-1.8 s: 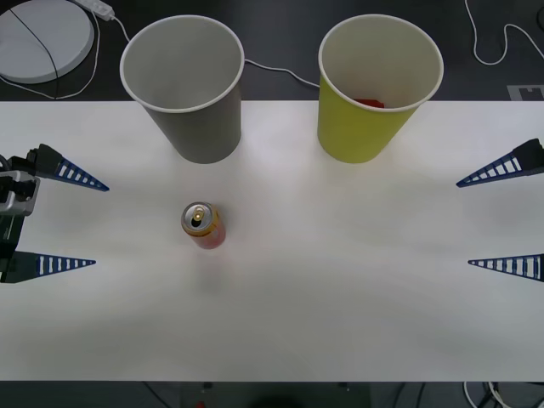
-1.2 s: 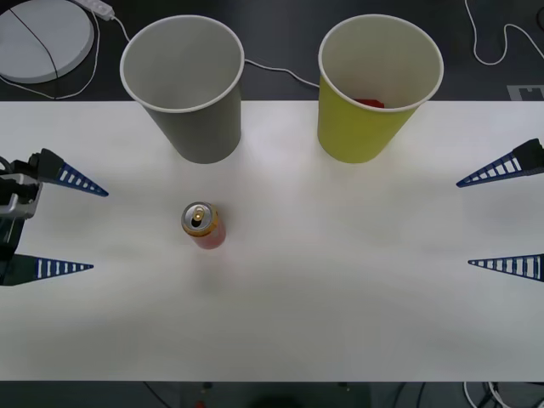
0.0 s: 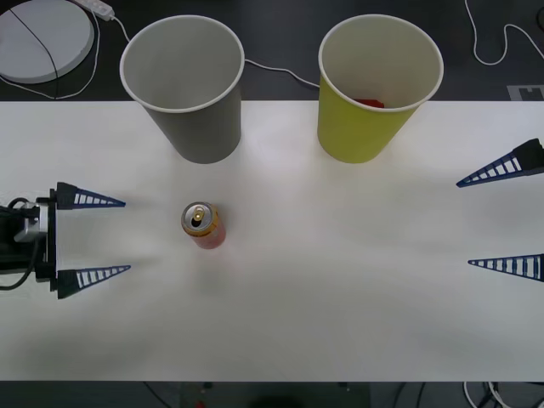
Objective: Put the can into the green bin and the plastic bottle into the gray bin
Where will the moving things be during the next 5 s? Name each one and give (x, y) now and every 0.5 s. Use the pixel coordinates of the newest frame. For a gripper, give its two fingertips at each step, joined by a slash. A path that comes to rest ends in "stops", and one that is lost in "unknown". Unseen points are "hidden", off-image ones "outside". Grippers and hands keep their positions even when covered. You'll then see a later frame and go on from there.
red and gold drink can: (203, 225) (203, 225) (203, 225) (203, 225) (203, 225) (203, 225) (203, 225) (203, 225) (204, 223) (191, 219) (161, 217)
robot's left gripper: (128, 266)/(125, 208) (145, 270)/(136, 216) (163, 269)/(150, 218) (182, 261)/(166, 213) (204, 255)/(185, 209) (218, 249)/(198, 205) (229, 240)/(208, 197) (234, 239)/(212, 196) (226, 224)/(219, 211) (213, 220)/(208, 210) (183, 218)/(179, 208)

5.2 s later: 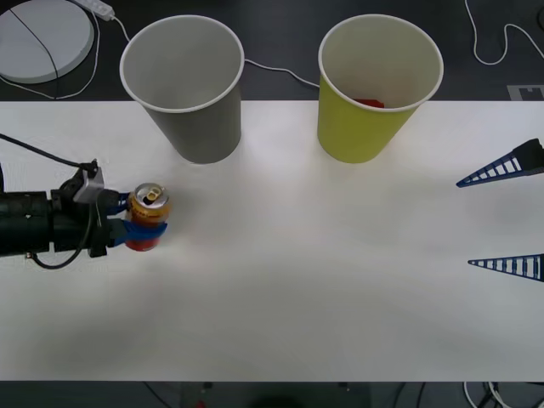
red and gold drink can: (147, 217) (112, 201) (77, 186) (48, 164) (71, 110) (155, 61) (254, 34) (328, 18) (364, 17) (392, 25) (385, 62)
robot's left gripper: (168, 221)/(165, 210) (130, 225)/(129, 212) (96, 213)/(96, 200) (73, 177)/(71, 164) (96, 125)/(95, 111) (180, 71)/(176, 58) (280, 51)/(273, 39) (360, 18)/(350, 8) (399, 8)/outside (416, 17)/(404, 9) (441, 29)/outside

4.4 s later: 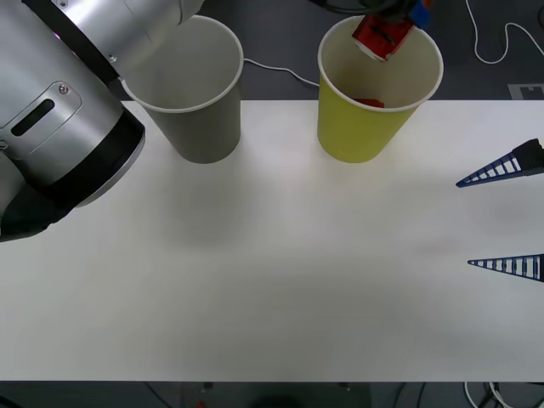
red and gold drink can: (394, 17) (386, 55) (379, 92) (374, 117) stops
robot's left gripper: (415, 17)/(403, 9) (435, 26)/(396, 2) (428, 27)/outside (352, 22)/outside (255, 47)/outside (158, 101)/(149, 42) (101, 160)/(98, 96) (70, 203)/(73, 136) (53, 241)/(62, 172) (49, 252)/(62, 183) (50, 252)/(63, 186)

